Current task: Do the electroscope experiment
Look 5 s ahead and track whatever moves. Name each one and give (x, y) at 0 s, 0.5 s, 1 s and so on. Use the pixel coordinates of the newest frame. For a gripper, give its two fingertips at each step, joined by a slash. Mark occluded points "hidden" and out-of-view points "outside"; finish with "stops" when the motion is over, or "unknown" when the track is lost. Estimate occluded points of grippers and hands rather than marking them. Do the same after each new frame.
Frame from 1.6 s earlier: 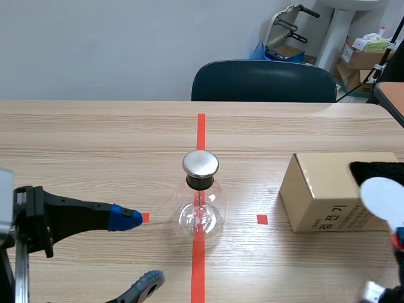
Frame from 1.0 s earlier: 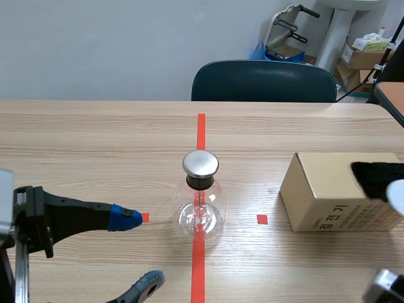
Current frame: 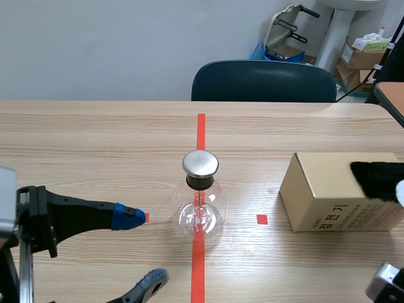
white round paddle: (403, 194) (399, 191) (396, 189) (392, 186) (382, 186) (392, 186) (394, 177) (393, 130) (353, 112) (311, 120) (297, 130)
robot's left gripper: (143, 221)/(161, 264) (143, 221)/(161, 265) (143, 221)/(161, 265) (142, 221)/(161, 265) (142, 231)/(158, 277) (140, 228)/(156, 273) (142, 223)/(151, 239) (135, 198)/(135, 198) (122, 189)/(122, 189) (131, 205)/(131, 205) (134, 206)/(134, 206)
robot's right gripper: outside outside (386, 221)/(387, 221) outside outside outside outside outside (360, 144)/(361, 143) (313, 151)/(314, 150) (302, 166)/(303, 165)

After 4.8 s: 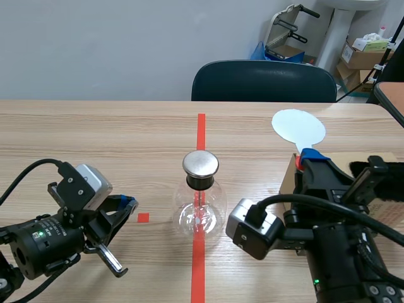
white round paddle: (299, 129) (293, 132) (288, 136) (284, 138) stops
robot's left gripper: (135, 203)/(135, 203) (145, 210)/(145, 210) (158, 214)/(158, 214) (158, 214)/(158, 214) (146, 214)/(146, 214) (150, 216)/(150, 216) (154, 215)/(154, 215) stops
robot's right gripper: (305, 160)/(305, 159) (293, 167)/(293, 166) (291, 166)/(291, 166) (291, 166)/(291, 166) (291, 166)/(291, 166) (290, 166)/(290, 166) (291, 166)/(292, 166) stops

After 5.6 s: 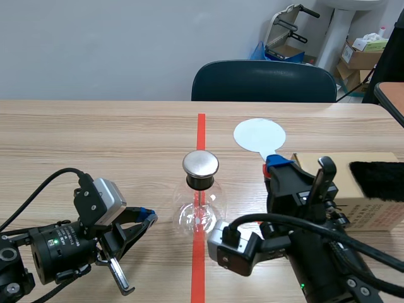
white round paddle: (260, 137) (215, 151) (198, 160) (207, 156) (222, 152) (265, 151) (293, 144) (277, 147) (242, 159) (218, 168) (215, 170)
robot's right gripper: (269, 167)/(270, 166) (232, 181)/(232, 180) (220, 189)/(220, 188) (219, 189)/(219, 188) (238, 181)/(238, 180) (281, 183)/(281, 182) (314, 173)/(314, 172) (306, 174)/(306, 173) (259, 190)/(259, 189) (242, 200)/(242, 199) (242, 200)/(242, 199)

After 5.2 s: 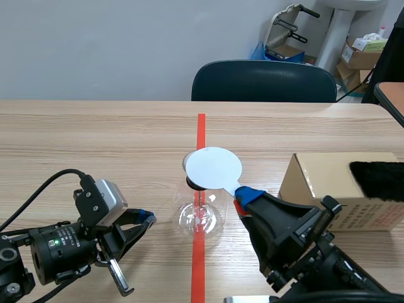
white round paddle: (215, 170) (250, 153) (285, 137) (295, 135) (295, 136) (296, 136) (296, 136) (297, 136) (287, 138) (232, 151) (215, 161)
robot's right gripper: (242, 200)/(242, 199) (255, 184)/(255, 183) (299, 164)/(299, 164) (308, 164)/(308, 163) (308, 164)/(308, 163) (308, 164)/(308, 163) (308, 164)/(308, 163) (310, 164)/(310, 163) (305, 164)/(305, 163) (253, 180)/(254, 179) (234, 195)/(234, 194)

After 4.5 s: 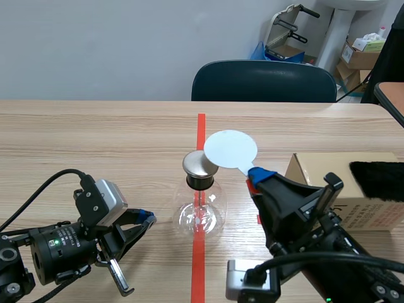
white round paddle: (232, 151) (215, 161) (206, 167) (206, 167) (206, 167) (206, 167) (206, 167) (210, 165) (218, 160) (241, 150) (284, 140)
robot's right gripper: (253, 180)/(254, 179) (234, 195)/(234, 194) (234, 195)/(234, 194) (234, 194)/(234, 194) (235, 194)/(235, 193) (235, 194)/(235, 193) (235, 194)/(235, 193) (235, 194)/(235, 193) (235, 194)/(235, 193) (260, 178)/(260, 178) (317, 164)/(317, 163)

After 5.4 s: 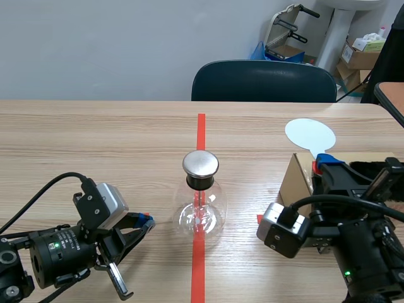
white round paddle: (311, 136) (261, 147) (220, 158) (210, 163) (215, 162) (243, 153) (271, 144) (280, 140) (229, 156) (208, 166) (205, 169)
robot's right gripper: (320, 164)/(321, 163) (283, 169)/(283, 169) (243, 188)/(243, 187) (237, 192)/(237, 191) (237, 191)/(238, 191) (286, 169)/(287, 168) (321, 164)/(322, 163) (294, 167)/(295, 166) (248, 185)/(248, 184) (233, 196)/(233, 195) (233, 196)/(233, 195)

